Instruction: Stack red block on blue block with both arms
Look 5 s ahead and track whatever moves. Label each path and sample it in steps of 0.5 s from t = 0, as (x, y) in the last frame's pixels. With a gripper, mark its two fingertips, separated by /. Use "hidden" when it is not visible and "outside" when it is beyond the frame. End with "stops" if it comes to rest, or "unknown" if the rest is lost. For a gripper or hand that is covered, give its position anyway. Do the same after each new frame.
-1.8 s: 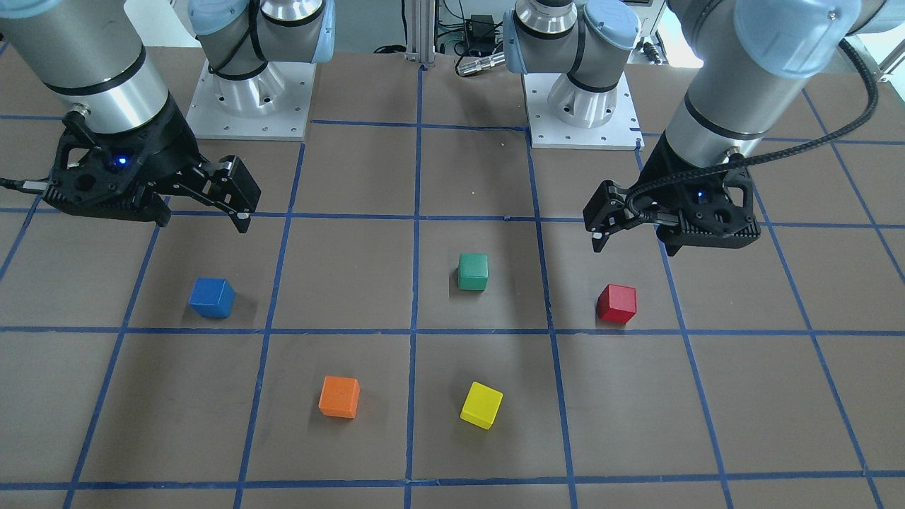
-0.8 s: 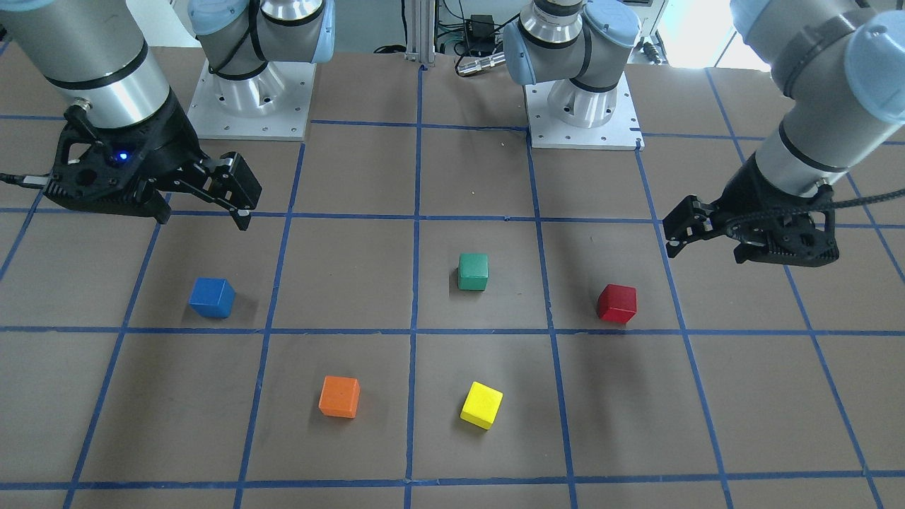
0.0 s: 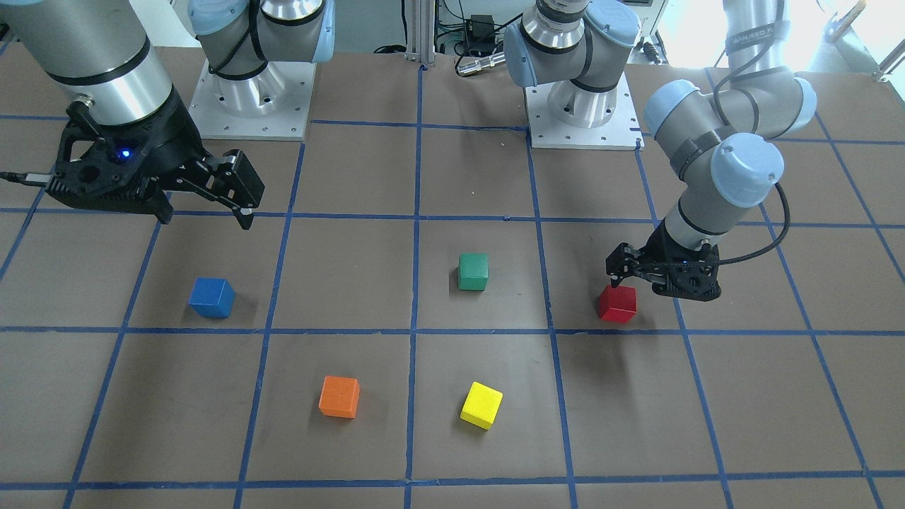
red block: (617, 304) (617, 304) (617, 304) (582, 295) (519, 280) (457, 264) (405, 275) (388, 283) stops
robot's left gripper: (663, 290)/(615, 284) (639, 300)/(591, 290) (638, 309)/(592, 300) (646, 308)/(617, 302) (620, 288)/(586, 284) (476, 272)/(443, 270) (419, 278)/(388, 276) (403, 288)/(374, 286) (407, 289)/(368, 286) (478, 306)/(420, 303) (582, 297)/(521, 295)
robot's right gripper: (247, 223)/(173, 218) (248, 225)/(174, 220) (248, 227)/(175, 222) (247, 229)/(175, 224) (246, 234)/(174, 229) (247, 234)/(174, 229) (249, 232)/(177, 227) (249, 232)/(177, 227) (249, 232)/(177, 227) (263, 230)/(192, 225) (337, 239)/(277, 234)

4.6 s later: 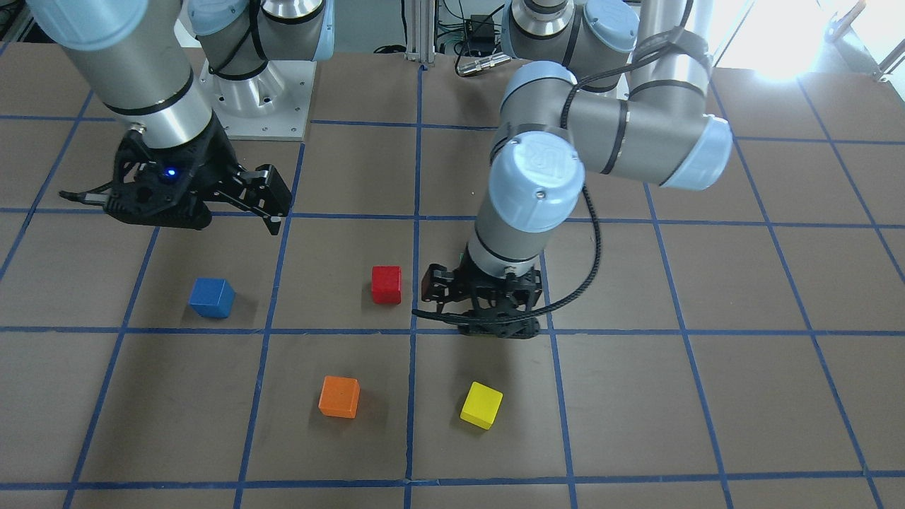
red block: (386, 284) (386, 284) (386, 284) (386, 284) (386, 284) (379, 283) (323, 278) (267, 272) (214, 279) (205, 283) (201, 286)
robot's left gripper: (501, 310)/(442, 307) (598, 288)/(536, 286) (627, 262)/(563, 256) (633, 252)/(570, 245) (632, 241)/(570, 234) stops
robot's right gripper: (275, 229)/(207, 225) (350, 245)/(292, 240) (386, 274)/(335, 270) (404, 281)/(356, 279) (405, 285)/(358, 283) (396, 288)/(367, 286) (363, 282)/(332, 280) (287, 273)/(254, 270) (232, 280)/(199, 279) (213, 291)/(180, 290) (213, 292)/(181, 292)

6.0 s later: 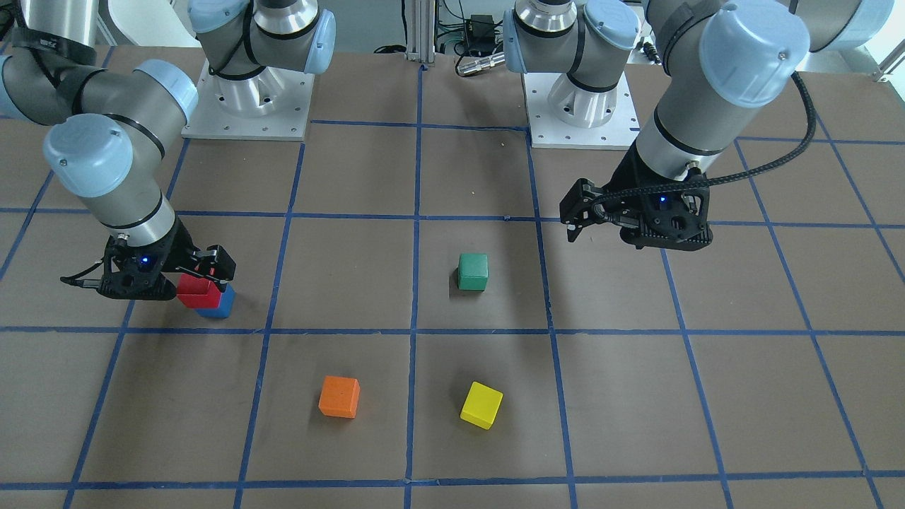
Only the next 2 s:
robot's left gripper: (633, 244)/(572, 238) (633, 244)/(572, 237) (635, 229)/(572, 224) (637, 217)/(573, 212) (630, 212)/(568, 207)
robot's right gripper: (221, 288)/(168, 287) (188, 286)/(124, 284) (198, 234)/(128, 233) (201, 223)/(128, 218) (200, 224)/(128, 216)

